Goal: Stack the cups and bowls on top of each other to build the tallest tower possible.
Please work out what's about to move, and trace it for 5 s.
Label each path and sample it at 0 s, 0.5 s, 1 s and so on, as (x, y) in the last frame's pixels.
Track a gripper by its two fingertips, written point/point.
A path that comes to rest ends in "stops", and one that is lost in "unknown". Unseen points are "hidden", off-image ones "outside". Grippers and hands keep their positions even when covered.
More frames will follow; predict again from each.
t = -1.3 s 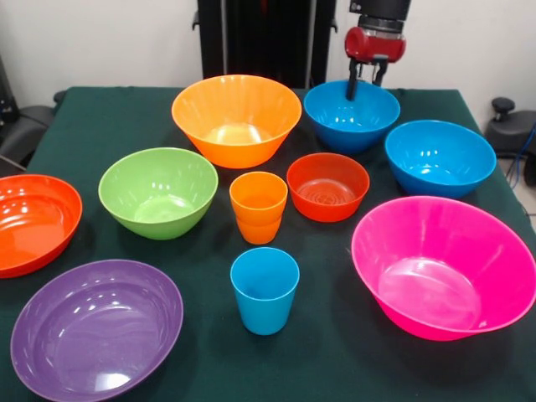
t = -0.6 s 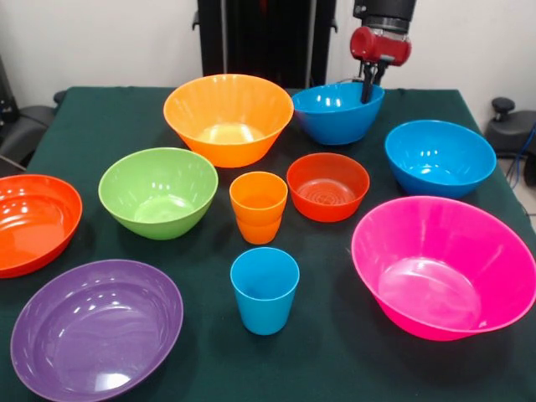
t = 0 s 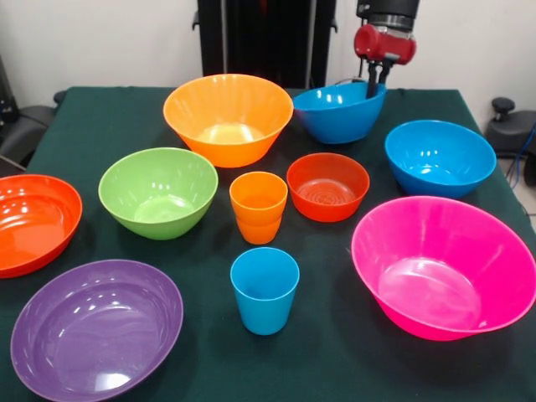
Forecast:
blue bowl: (340, 111) (349, 98) (347, 81) (336, 73) (338, 79) (350, 89) (352, 106) (336, 126) (327, 124) (329, 125) (340, 136)
gripper: (378, 103)/(378, 103) (392, 92)/(392, 92) (391, 73)/(391, 73) (376, 67)/(376, 67) (390, 73)/(390, 73) (405, 81)/(405, 81) (403, 102)/(403, 102) (386, 120)/(386, 120) (375, 119)/(375, 119) (384, 119)/(384, 119) (397, 128)/(397, 128)

